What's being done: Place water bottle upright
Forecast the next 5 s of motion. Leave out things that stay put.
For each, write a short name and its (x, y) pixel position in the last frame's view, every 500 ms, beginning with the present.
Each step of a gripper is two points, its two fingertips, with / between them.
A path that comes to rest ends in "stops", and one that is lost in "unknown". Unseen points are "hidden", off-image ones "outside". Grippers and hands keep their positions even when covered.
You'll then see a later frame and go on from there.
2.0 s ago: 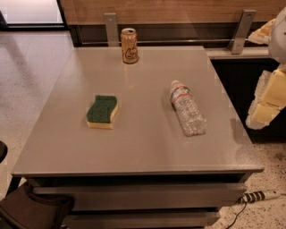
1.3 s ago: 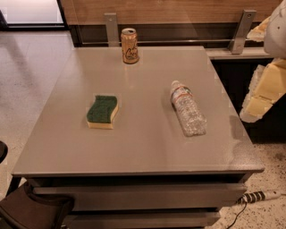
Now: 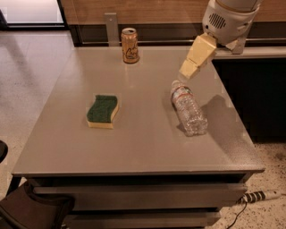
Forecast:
clear plastic water bottle: (188, 109) (188, 109) (188, 109) (188, 109) (188, 109) (188, 109) (188, 109) (188, 109) (189, 108) (190, 108) (190, 100)
robot gripper with yellow fingers: (182, 80)/(235, 51) (177, 85)/(233, 63) (171, 90)/(231, 75) (167, 95)/(228, 85) (165, 102)/(225, 88) (164, 108)/(223, 91) (162, 110)/(221, 93) (165, 109)/(211, 97) (170, 109)/(206, 99) (176, 110)/(201, 101) (178, 102)/(198, 93)

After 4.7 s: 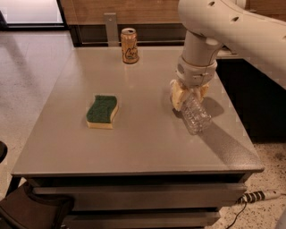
clear plastic water bottle: (190, 108) (191, 96) (192, 85) (193, 75) (194, 68) (196, 63) (200, 59) (201, 55) (196, 56) (189, 57) (188, 60)
robot gripper with yellow fingers: (177, 110)/(200, 101) (178, 98)/(197, 90) (178, 87)/(195, 78) (179, 78)/(193, 69) (181, 73)/(193, 63) (184, 69)/(194, 59) (189, 67)/(198, 56) (190, 63)/(200, 52) (185, 64)/(195, 53) (177, 66)/(192, 54) (177, 70)/(194, 56)

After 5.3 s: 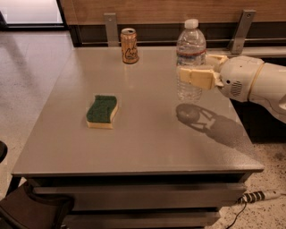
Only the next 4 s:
clear plastic water bottle: (190, 62) (192, 76) (188, 86) (182, 89) (180, 91) (178, 94) (175, 96) (175, 95) (176, 93)
robot gripper with yellow fingers: (178, 73)/(197, 59) (179, 86)/(198, 71) (175, 94)/(196, 80) (169, 94)/(190, 82) (168, 98)/(189, 85) (165, 100)/(186, 88) (162, 103)/(184, 91) (161, 104)/(185, 90) (157, 105)/(187, 88)

